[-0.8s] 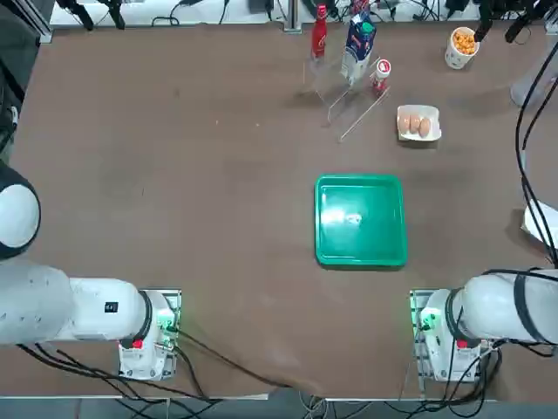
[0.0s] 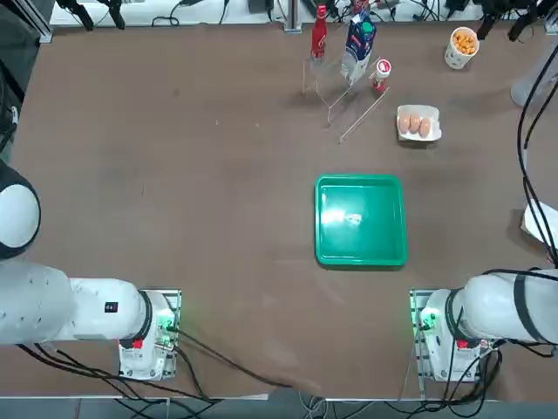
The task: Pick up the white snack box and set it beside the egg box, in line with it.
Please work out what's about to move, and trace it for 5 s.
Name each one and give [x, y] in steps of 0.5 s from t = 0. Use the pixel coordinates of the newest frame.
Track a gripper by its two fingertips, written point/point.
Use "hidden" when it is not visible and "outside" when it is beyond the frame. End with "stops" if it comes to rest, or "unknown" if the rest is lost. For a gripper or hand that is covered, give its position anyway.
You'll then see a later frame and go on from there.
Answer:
white snack box: [544, 224] [544, 224] [544, 224] [544, 224] [544, 224] [544, 224] [544, 224] [543, 224] [546, 196] [530, 129] [511, 127]
right gripper: [479, 39]/[512, 39] [512, 60]/[545, 66] [521, 112]/[553, 120] [520, 165]/[550, 174] [517, 189]/[543, 198] [514, 207]/[538, 217] [517, 212]/[532, 218] [521, 216]/[526, 219] [524, 186]/[529, 189] [508, 123]/[514, 124] [490, 123]/[495, 124]

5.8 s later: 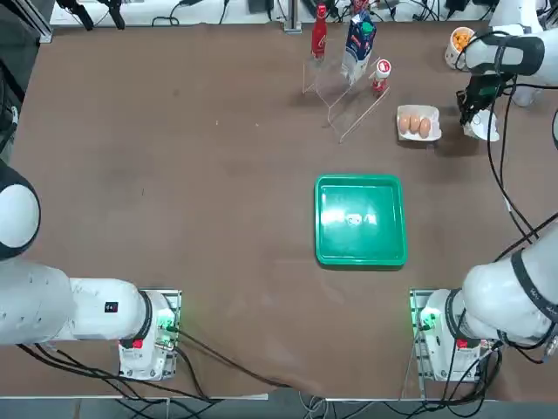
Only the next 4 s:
right gripper: [462, 123]/[466, 123] [459, 122]/[464, 122] [452, 120]/[458, 120] [452, 120]/[460, 120] [451, 120]/[463, 120] [450, 106]/[468, 106] [452, 62]/[477, 65] outside outside

